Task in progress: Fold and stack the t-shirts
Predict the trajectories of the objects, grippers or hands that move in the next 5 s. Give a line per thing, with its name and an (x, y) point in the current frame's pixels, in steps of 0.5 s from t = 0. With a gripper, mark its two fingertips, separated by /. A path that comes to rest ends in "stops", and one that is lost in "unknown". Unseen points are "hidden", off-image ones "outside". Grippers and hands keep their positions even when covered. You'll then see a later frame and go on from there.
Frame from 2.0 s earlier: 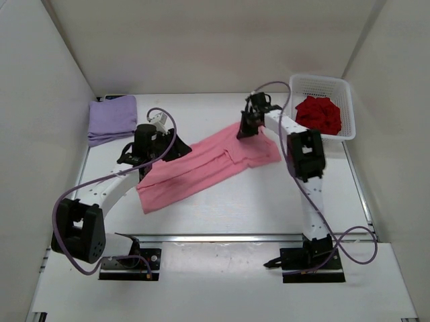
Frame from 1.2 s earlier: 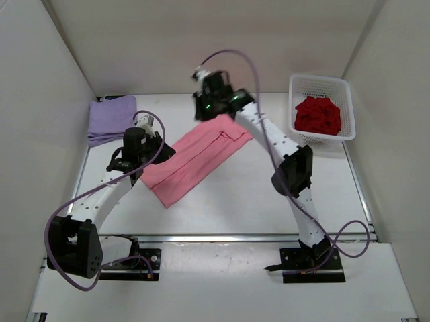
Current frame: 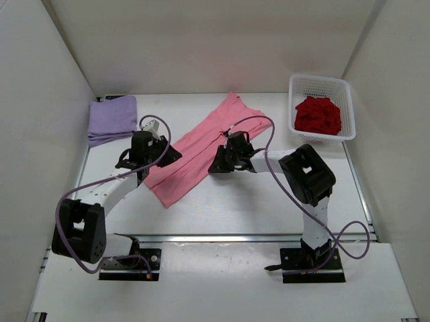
pink t-shirt: (204, 149) (216, 159) (218, 164) (211, 159) (204, 154) (204, 154) (204, 154) (204, 154) (204, 154) (213, 158) (214, 159)
robot's left gripper: (179, 156)/(182, 155) (191, 135)/(197, 133) (212, 116)/(220, 114) (219, 120)/(219, 120) (187, 110)/(192, 107) (176, 136)/(191, 128) (167, 176)/(167, 176) (165, 180)/(171, 177) (161, 187)/(167, 183) (169, 197)/(178, 194) (184, 217)/(191, 215)
robot's right gripper: (209, 170)/(209, 170) (233, 183)/(233, 183) (241, 186)/(245, 187) (240, 182)/(244, 182) (243, 179)/(247, 180) (226, 183)/(232, 184) (218, 192)/(220, 192) (232, 190)/(234, 191) (218, 188)/(219, 188) (241, 191)/(243, 192) (239, 210)/(244, 211)

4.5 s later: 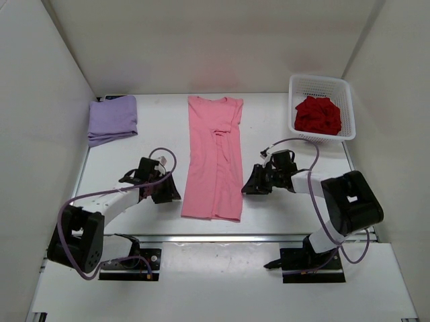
pink t-shirt: (214, 159) (214, 159) (214, 159) (215, 161) (215, 164) (215, 162) (216, 142) stops
robot's left gripper: (171, 200)/(180, 197) (184, 218)/(191, 216) (185, 221)/(191, 219) (180, 215)/(188, 212) (187, 217)/(187, 217) (184, 215)/(184, 215) (192, 145)/(192, 145) (193, 140)/(193, 140) (188, 137)/(194, 133) (195, 166)/(198, 163) (188, 174)/(194, 170)
robot's right gripper: (242, 191)/(244, 192) (239, 211)/(244, 211) (236, 217)/(240, 217) (237, 219)/(240, 219) (239, 224)/(239, 224) (244, 216)/(244, 216) (246, 150)/(246, 150) (239, 137)/(239, 137) (239, 136)/(244, 136) (226, 148)/(226, 148) (234, 174)/(235, 174)

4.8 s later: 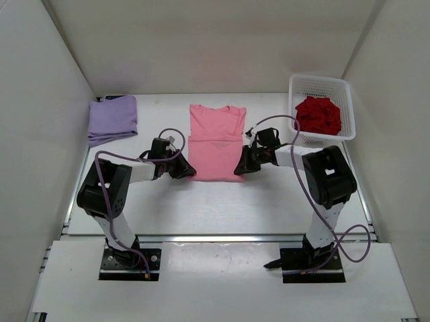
pink t-shirt: (216, 143) (216, 143) (216, 143) (216, 148) (217, 152) (218, 149) (218, 146) (218, 145) (217, 145) (216, 146) (216, 131)
robot's left gripper: (192, 173)/(196, 171) (182, 173)/(189, 169) (188, 179)/(192, 176) (189, 183)/(189, 183) (187, 169)/(187, 169) (199, 132)/(199, 132) (190, 121)/(197, 116) (205, 145)/(211, 142) (185, 149)/(198, 137) (184, 141)/(196, 135) (208, 136)/(210, 136)
robot's right gripper: (234, 173)/(234, 173) (237, 178)/(242, 179) (239, 179)/(242, 180) (236, 187)/(236, 187) (241, 178)/(241, 178) (244, 140)/(244, 140) (242, 126)/(245, 127) (231, 135)/(231, 135) (233, 138)/(233, 139) (234, 121)/(238, 122) (248, 120)/(251, 121)

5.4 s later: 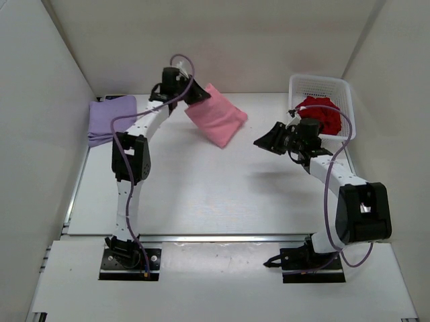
pink t-shirt: (216, 115) (132, 115) (123, 124) stops
red t-shirt: (318, 116) (318, 116) (318, 116) (318, 116) (318, 116) (317, 116) (294, 112) (253, 105) (228, 155) (234, 169) (234, 170)
robot's left gripper: (207, 96)/(209, 95) (112, 127)/(120, 110) (104, 124)/(112, 106) (183, 114)/(188, 111) (227, 152)/(233, 150) (222, 165)/(228, 164) (220, 161)/(226, 159) (184, 148)/(188, 144) (170, 154)/(177, 147) (169, 184)/(184, 179) (180, 193)/(184, 191)
robot's right gripper: (254, 143)/(258, 144) (247, 157)/(250, 158) (249, 154)/(252, 155) (265, 116)/(265, 116) (317, 108)/(327, 111) (318, 115)/(319, 115) (330, 70)/(331, 70) (273, 34)/(273, 34) (263, 94)/(263, 94) (272, 118)/(272, 119) (268, 118)/(268, 118)

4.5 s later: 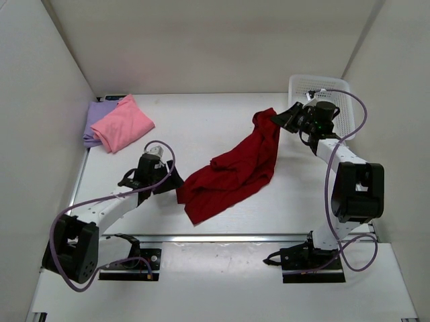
red t-shirt: (234, 170) (234, 170) (229, 161) (216, 105) (202, 130) (207, 151) (210, 154) stops
robot's left gripper: (168, 186)/(183, 182) (182, 193)/(185, 192) (183, 147)/(183, 147) (150, 93)/(150, 93) (126, 48)/(126, 48) (170, 91)/(181, 82) (159, 136)/(161, 134) (148, 191)/(155, 183) (153, 181)/(153, 180) (158, 169)/(158, 168) (160, 168)/(160, 168)
robot's right gripper: (272, 118)/(272, 118) (267, 118)/(268, 118) (255, 108)/(255, 108) (249, 62)/(249, 62) (258, 99)/(258, 99) (255, 128)/(259, 131) (259, 174)/(259, 174) (265, 196)/(265, 196) (263, 197)/(266, 198) (258, 199)/(262, 200) (257, 203)/(259, 204)

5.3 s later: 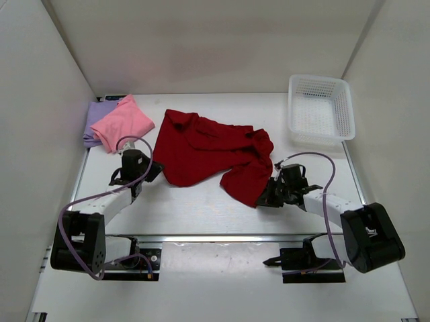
red t-shirt: (212, 153) (217, 146) (216, 137) (214, 128) (214, 129) (214, 136) (214, 144) (215, 146) (213, 140) (213, 137) (212, 135)
robot's left gripper: (163, 166)/(163, 165) (155, 93)/(155, 93) (101, 44)/(101, 44) (148, 80)/(149, 80) (105, 31)/(105, 31) (132, 124)/(133, 124) (140, 179)/(141, 179) (145, 173)/(145, 172) (145, 161)/(146, 161) (144, 148)/(144, 147) (143, 150)/(143, 150)
robot's right gripper: (256, 203)/(256, 203) (270, 125)/(270, 125) (318, 13)/(318, 13) (281, 57)/(281, 57) outside (299, 132)/(299, 132) (295, 184)/(295, 184) (290, 180)/(290, 180) (282, 138)/(282, 138) (279, 128)/(279, 128) (279, 120)/(279, 120)

